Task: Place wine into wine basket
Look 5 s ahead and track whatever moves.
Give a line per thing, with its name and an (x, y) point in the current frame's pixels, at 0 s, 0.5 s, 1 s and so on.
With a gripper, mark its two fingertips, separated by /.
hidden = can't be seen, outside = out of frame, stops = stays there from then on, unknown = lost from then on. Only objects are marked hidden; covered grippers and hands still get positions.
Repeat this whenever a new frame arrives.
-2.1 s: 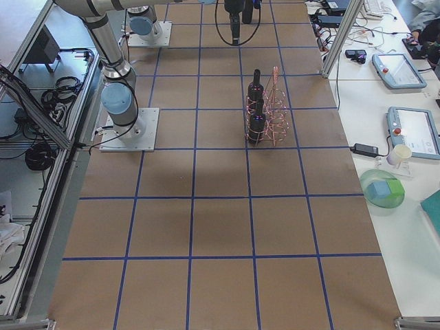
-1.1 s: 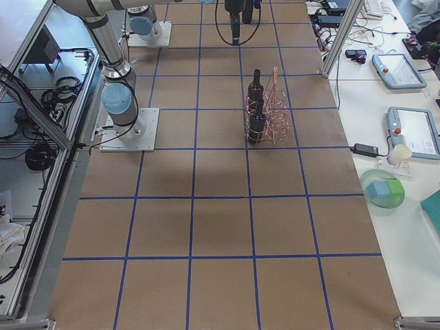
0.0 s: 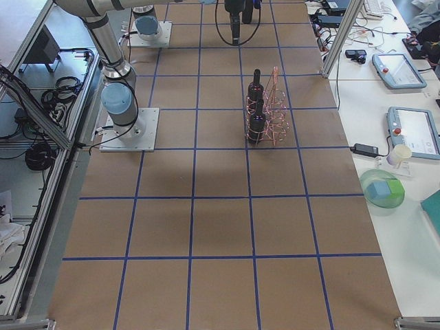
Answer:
dark wine bottle: (247, 8) (247, 8) (247, 8) (247, 8) (247, 8) (247, 8) (247, 8) (247, 8) (247, 9) (245, 13) (238, 26)
robot's left gripper: outside outside outside outside outside outside outside outside outside outside (243, 6)/(243, 9)

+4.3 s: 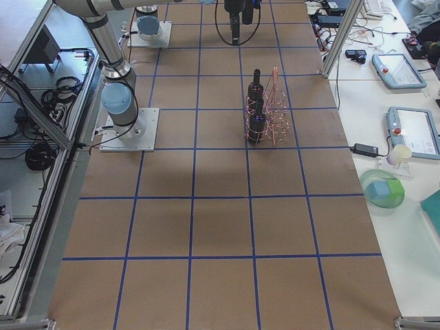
dark wine bottle: (247, 9) (240, 22) (233, 35) (226, 47) (220, 50) (215, 53) (213, 54) stops
robot's left gripper: outside (245, 1)/(245, 4) (235, 18)/(235, 21) (222, 33)/(222, 36) (217, 36)/(217, 40) (216, 37)/(215, 41) (215, 36)/(213, 42) (213, 25)/(211, 34) outside/(227, 7) outside outside
robot's right gripper: (234, 31)/(235, 44) (234, 31)/(235, 44) (234, 31)/(235, 44) (234, 31)/(235, 44) (234, 31)/(235, 44) (234, 31)/(235, 44) (234, 31)/(235, 44) (234, 31)/(235, 44) (233, 31)/(235, 44) (230, 24)/(230, 36) (227, 16)/(222, 28)

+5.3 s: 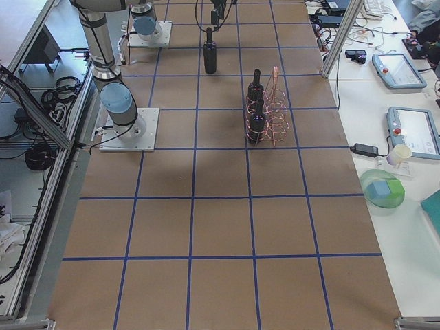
dark wine bottle: (210, 54) (210, 54) (210, 54) (210, 54) (213, 53) (221, 53) (227, 63) (235, 70) (244, 75) (253, 81) (258, 86)
robot's right gripper: (222, 21)/(217, 31) (212, 30)/(207, 39) (210, 30)/(206, 39) (210, 34)/(208, 38) (210, 34)/(208, 38) (221, 31)/(219, 35) (230, 38)/(228, 42) (229, 55)/(229, 59) (235, 60)/(236, 65) (251, 58)/(251, 63) (259, 62)/(259, 68)

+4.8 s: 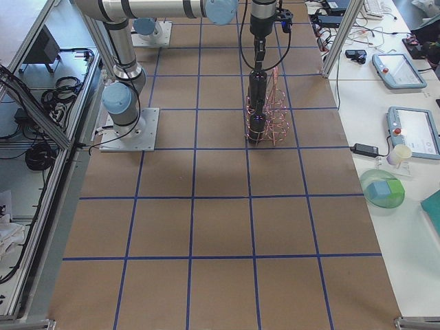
dark wine bottle: (258, 84) (258, 88) (258, 92) (258, 97) (258, 105) (257, 107) stops
robot's right gripper: (257, 60)/(257, 65) (260, 66)/(260, 71) (259, 69)/(260, 75) (258, 75)/(259, 81) (258, 84)/(259, 89) (258, 87)/(259, 92) (257, 74)/(261, 87) (241, 49)/(244, 63) (233, 41)/(236, 55) (231, 30)/(233, 43) (231, 30)/(233, 42)

